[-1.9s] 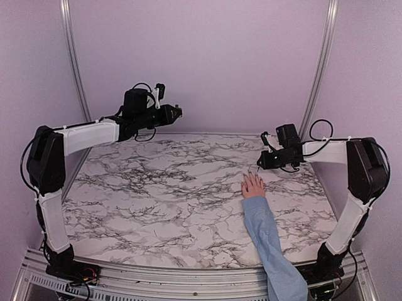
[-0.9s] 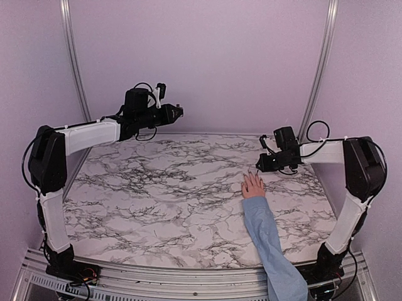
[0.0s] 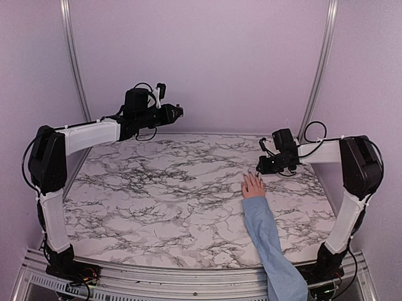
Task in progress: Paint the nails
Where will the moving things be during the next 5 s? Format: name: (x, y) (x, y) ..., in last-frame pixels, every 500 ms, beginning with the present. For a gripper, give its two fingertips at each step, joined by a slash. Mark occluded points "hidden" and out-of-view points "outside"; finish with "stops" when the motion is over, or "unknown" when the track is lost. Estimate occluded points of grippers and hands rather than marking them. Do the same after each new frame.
nail polish brush with black cap: (259, 171) (259, 168) (258, 168) stops

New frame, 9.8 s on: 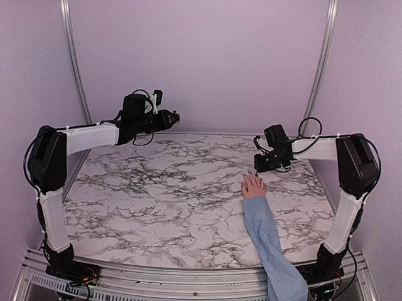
robot's right gripper: (256, 167)/(258, 167) (255, 165)/(258, 164) (254, 165)/(257, 164) (255, 165)/(257, 164) (256, 165)/(258, 164) (256, 165)/(258, 165) (256, 165)/(258, 165) (255, 167)/(258, 166) (255, 166)/(257, 166) (253, 164)/(256, 163) (255, 158)/(258, 157)

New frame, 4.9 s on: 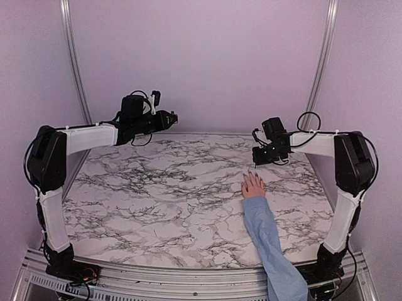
robot's right gripper: (254, 160)/(257, 160) (255, 161)/(258, 161) (255, 168)/(257, 168) (255, 165)/(258, 165) (255, 166)/(258, 166) (256, 167)/(258, 167) (255, 166)/(258, 166) (254, 167)/(257, 166) (254, 165)/(256, 164) (254, 163)/(257, 162) (256, 166)/(259, 165)

